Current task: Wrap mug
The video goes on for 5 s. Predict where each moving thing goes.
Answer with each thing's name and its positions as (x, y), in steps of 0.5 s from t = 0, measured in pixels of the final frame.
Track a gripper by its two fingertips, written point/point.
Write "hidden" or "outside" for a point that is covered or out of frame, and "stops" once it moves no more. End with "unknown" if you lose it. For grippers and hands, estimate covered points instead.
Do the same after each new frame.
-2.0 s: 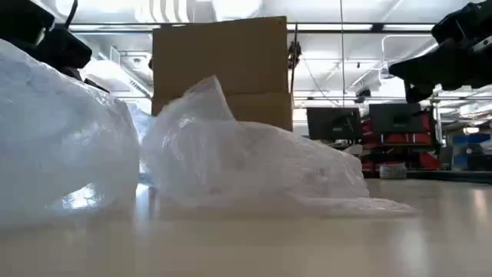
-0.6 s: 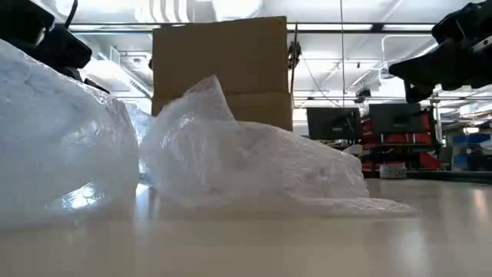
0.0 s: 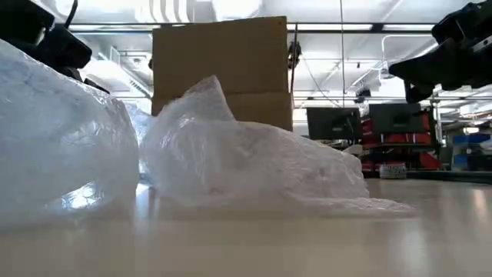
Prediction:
clear bubble wrap sheet: (158, 150) (158, 150) (156, 144) (154, 137) (150, 138) (148, 149) (148, 153) (154, 153) (170, 154) (186, 154) (192, 160)
left gripper: (123, 104)/(108, 110) (123, 104)/(108, 110) (126, 80)/(114, 86) (128, 57)/(120, 62) (116, 34)/(108, 39) (115, 33)/(90, 41) (124, 81)/(99, 90) (127, 127)/(112, 131) (137, 127)/(123, 130) (147, 126)/(134, 129) (150, 110)/(140, 111)
right gripper: (389, 70)/(409, 102) (389, 70)/(409, 102) (389, 68)/(412, 108) (389, 66)/(415, 114) (386, 66)/(413, 115) (369, 70)/(394, 107) (323, 103)/(338, 107) (301, 147)/(300, 120) (326, 150)/(314, 124) (351, 153)/(327, 128) (366, 153)/(342, 118)

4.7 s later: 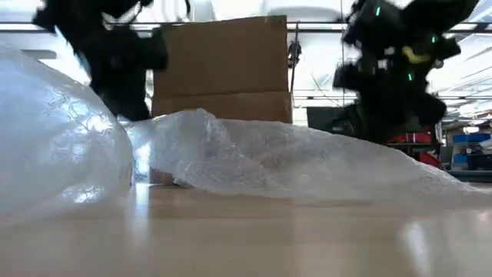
clear bubble wrap sheet: (192, 154) (192, 164) (192, 169) stops
left gripper: (151, 126)/(138, 129) (150, 99)/(140, 98) (200, 54)/(170, 58) (328, 37)/(287, 38) (417, 75)/(404, 60) (431, 81)/(414, 68) (427, 100)/(408, 89) (424, 118)/(402, 110) (422, 126)/(400, 119) (419, 127)/(400, 120) (459, 105)/(445, 113)
right gripper: (361, 154)/(332, 129) (369, 152)/(348, 110) (371, 130)/(361, 87) (384, 90)/(376, 65) (415, 76)/(399, 58) (428, 76)/(412, 59) (430, 78)/(415, 62) (433, 80)/(418, 64) (443, 80)/(428, 63) (458, 77)/(443, 59) (475, 85)/(458, 61)

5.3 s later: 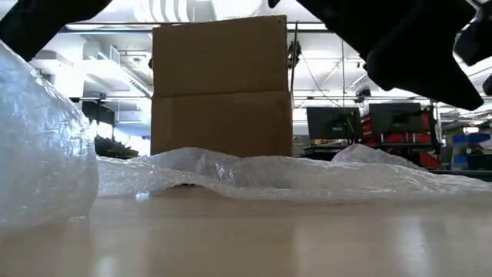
yellow mug: hidden hidden (490, 115) (490, 124) (490, 133) (489, 135) (486, 132) (460, 120) (346, 74) (246, 131) (250, 147)
left gripper: (489, 88)/(478, 109) (490, 65)/(480, 107) (489, 81)/(483, 95) (490, 87)/(486, 100) (490, 94)/(490, 104) (490, 100)/(490, 110) (490, 106)/(490, 117) (467, 101)/(467, 111) (346, 46)/(344, 52) (250, 101)/(247, 105) (254, 120)/(252, 125)
right gripper: (486, 91)/(467, 64) (490, 77)/(487, 50) (472, 95)/(465, 48) (469, 93)/(460, 53) (466, 90)/(455, 59) (465, 83)/(451, 59) (465, 75)/(447, 54) (465, 67)/(443, 49) (466, 62)/(436, 46) (439, 88)/(418, 51) (439, 127)/(415, 69)

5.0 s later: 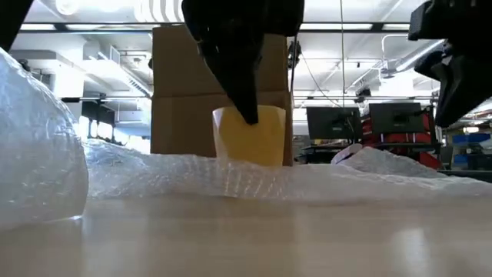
clear bubble wrap sheet: (188, 170) (188, 170) (188, 170) (188, 170) (188, 173) (206, 168) (211, 156) (196, 149) (189, 146) (185, 143) (183, 138)
left gripper: (254, 120)/(252, 125) (241, 65)/(237, 70) (180, 42)/(177, 46) (141, 94)/(136, 99) (171, 109)/(167, 115) (198, 133)/(191, 140) (215, 126)/(209, 133) (217, 88)/(212, 95) (224, 85)/(210, 99) (229, 91)/(209, 110) (228, 93)/(210, 111)
right gripper: (439, 127)/(415, 69) (434, 113)/(424, 67) (437, 124)/(435, 95) (465, 175)/(455, 169) (457, 181)/(447, 175) (400, 137)/(397, 123) (320, 84)/(324, 78) (261, 79)/(266, 75) (244, 85)/(250, 81) (250, 89)/(256, 84) (275, 89)/(279, 81)

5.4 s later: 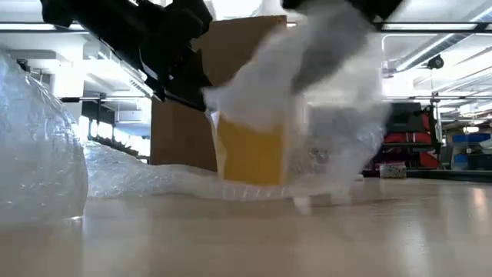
clear bubble wrap sheet: (181, 135) (148, 142) (146, 138) (143, 143) (140, 145) (138, 152) (138, 156) stops
yellow mug: (248, 147) (239, 148) (239, 148) (238, 149) (232, 150) (236, 149) (235, 151) (228, 151) (228, 150) (234, 148) (234, 148)
left gripper: (228, 95)/(211, 112) (223, 96)/(209, 109) (204, 77)/(192, 82) (220, 104)/(209, 114) (221, 97)/(210, 106) (222, 68)/(210, 74) (231, 98)/(216, 107) (222, 106)/(209, 115) (209, 105)/(195, 112) (215, 94)/(206, 97) (200, 90)/(192, 95)
right gripper: (295, 90)/(298, 79) (255, 112)/(251, 104) (255, 112)/(251, 104) (259, 110)/(254, 102) (254, 102)/(248, 95) (265, 113)/(257, 106) (263, 114)/(255, 108) (234, 72)/(231, 66) (229, 95)/(221, 86) (261, 115)/(251, 108) (260, 115)/(249, 107)

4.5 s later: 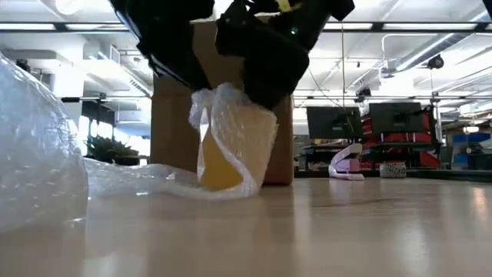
yellow mug: (234, 148) (234, 148) (234, 148) (238, 149) (240, 149) (242, 148) (244, 148) (249, 145) (251, 145) (250, 148) (249, 150)
left gripper: (215, 94)/(206, 97) (200, 90)/(192, 95) (220, 103)/(209, 109) (224, 105)/(212, 113) (227, 105)/(215, 112) (231, 98)/(219, 104) (235, 87)/(224, 92) (230, 76)/(222, 82) (230, 75)/(223, 82) (237, 89)/(225, 97) (243, 100)/(228, 109)
right gripper: (261, 115)/(251, 108) (260, 115)/(249, 107) (259, 115)/(248, 107) (253, 105)/(244, 96) (257, 105)/(248, 96) (270, 114)/(258, 106) (274, 114)/(261, 106) (284, 114)/(269, 106) (283, 113)/(268, 105) (269, 110)/(256, 103) (241, 97)/(234, 88)

